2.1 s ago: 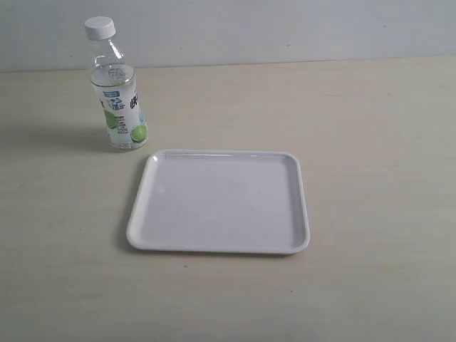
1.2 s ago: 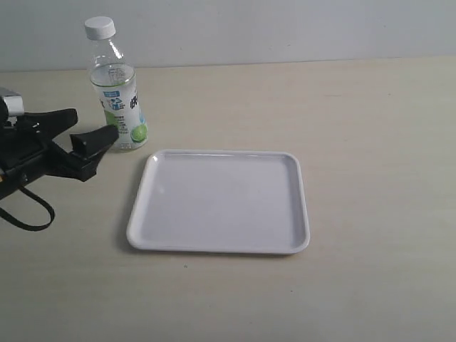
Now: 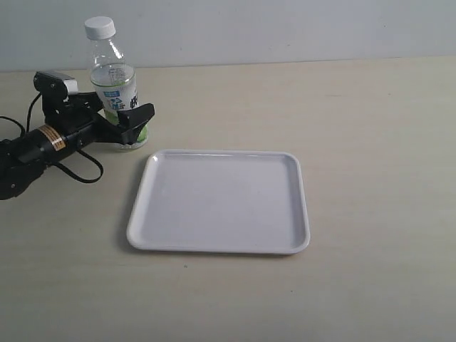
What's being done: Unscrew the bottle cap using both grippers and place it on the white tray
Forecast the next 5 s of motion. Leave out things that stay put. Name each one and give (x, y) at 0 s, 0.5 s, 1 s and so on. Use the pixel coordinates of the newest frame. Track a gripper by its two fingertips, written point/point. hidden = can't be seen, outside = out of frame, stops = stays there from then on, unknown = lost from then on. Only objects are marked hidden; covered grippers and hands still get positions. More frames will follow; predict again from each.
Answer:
clear plastic bottle with lime label: (118, 94) (118, 96) (123, 104) (119, 118) (131, 129) (144, 129) (147, 133) (139, 148) (139, 149) stops
white bottle cap: (100, 28) (99, 27) (111, 33) (115, 47) (131, 59) (150, 62) (161, 67) (150, 85) (152, 91) (155, 95) (157, 98)
robot's left gripper: (115, 93)/(153, 108) (125, 97)/(148, 107) (128, 102)/(150, 119) (127, 112)/(148, 135) (131, 126)/(151, 151) (173, 123)/(191, 154) (149, 130)/(169, 159) (146, 140)/(162, 173) (147, 140)/(162, 174) (146, 145)/(161, 179) (146, 146)/(160, 180)
robot's right gripper: outside outside outside outside outside outside outside (284, 58)/(285, 58) (167, 70)/(210, 64) (128, 72)/(174, 54) (138, 98)/(180, 78)

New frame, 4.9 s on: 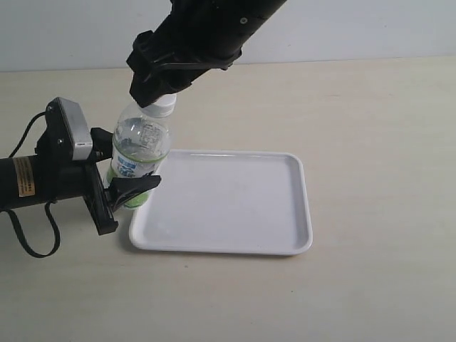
robot's right gripper: (138, 97)/(180, 76) (139, 105)/(180, 85) (144, 104)/(172, 90) (146, 106)/(169, 87) (149, 108)/(162, 80) (155, 112)/(156, 78) (165, 116)/(149, 80) (170, 116)/(148, 80) (152, 119)/(165, 71) (140, 106)/(175, 83) (147, 109)/(173, 93)

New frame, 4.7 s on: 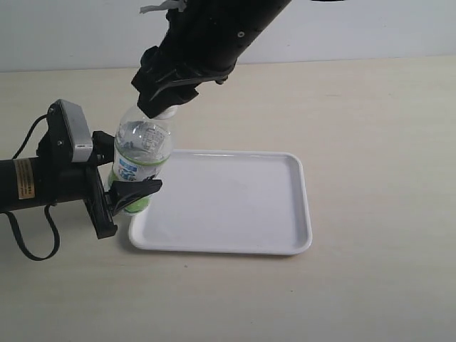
white bottle cap: (158, 100) (158, 100) (158, 99) (157, 98) (157, 98) (157, 95) (156, 93) (158, 93) (158, 93) (156, 91) (153, 87)
robot's right gripper: (144, 109)/(174, 89) (147, 110)/(173, 93) (159, 118)/(161, 85) (169, 116)/(149, 80) (173, 114)/(144, 81) (179, 120)/(137, 71) (151, 116)/(165, 66) (135, 98)/(178, 81) (143, 97)/(171, 82) (156, 106)/(160, 73) (160, 90)/(159, 89)

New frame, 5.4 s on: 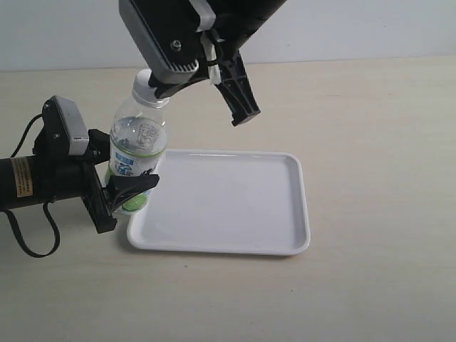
clear plastic bottle with lime label: (137, 151) (139, 151) (140, 150) (140, 150) (139, 149) (138, 148) (138, 145) (137, 141) (118, 127) (105, 121) (106, 126)
white bottle cap: (152, 86) (153, 87) (154, 87) (154, 87) (152, 87) (150, 85) (147, 68) (145, 51) (193, 105) (228, 161) (227, 186)
robot's left gripper: (145, 147)/(160, 180) (148, 147)/(162, 180) (148, 146)/(162, 180) (148, 146)/(162, 180) (147, 145)/(162, 178) (147, 146)/(161, 179) (146, 148)/(160, 182) (143, 140)/(159, 171) (119, 123)/(143, 146) (108, 134)/(134, 151) (108, 134)/(134, 151)
robot's right gripper: (162, 95)/(157, 84) (145, 96)/(168, 56) (136, 89)/(172, 62) (139, 99)/(170, 76) (145, 100)/(162, 75) (161, 105)/(145, 68) (176, 103)/(147, 71) (162, 84)/(133, 44) (211, 63)/(233, 36) (213, 184)/(233, 167) (210, 197)/(235, 176)

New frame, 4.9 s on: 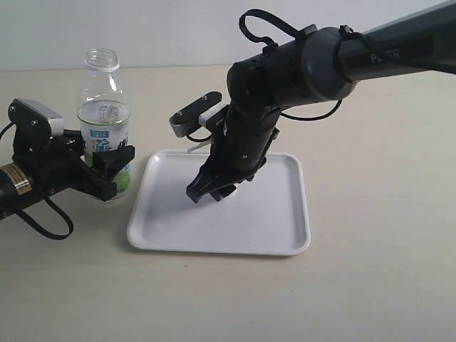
robot's left gripper: (108, 134)/(134, 151) (111, 136)/(137, 154) (107, 131)/(143, 156) (84, 146)/(129, 180) (85, 180)/(88, 183) outside/(0, 133) outside outside outside outside outside
robot's right gripper: (212, 195)/(233, 178) (202, 202)/(238, 175) (203, 202)/(237, 174) (196, 162)/(234, 136) (215, 113)/(215, 112) (323, 121)/(323, 120) (413, 81)/(413, 81) stops

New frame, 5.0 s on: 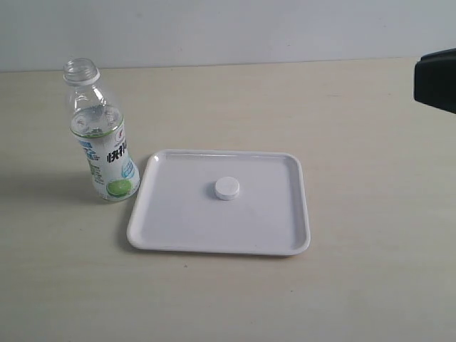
robot's right gripper: (413, 82)/(414, 81) (413, 82)/(414, 81) (413, 82)/(414, 81) (413, 82)/(414, 81) (413, 82)/(414, 81) (413, 82)/(414, 81) outside outside outside outside outside

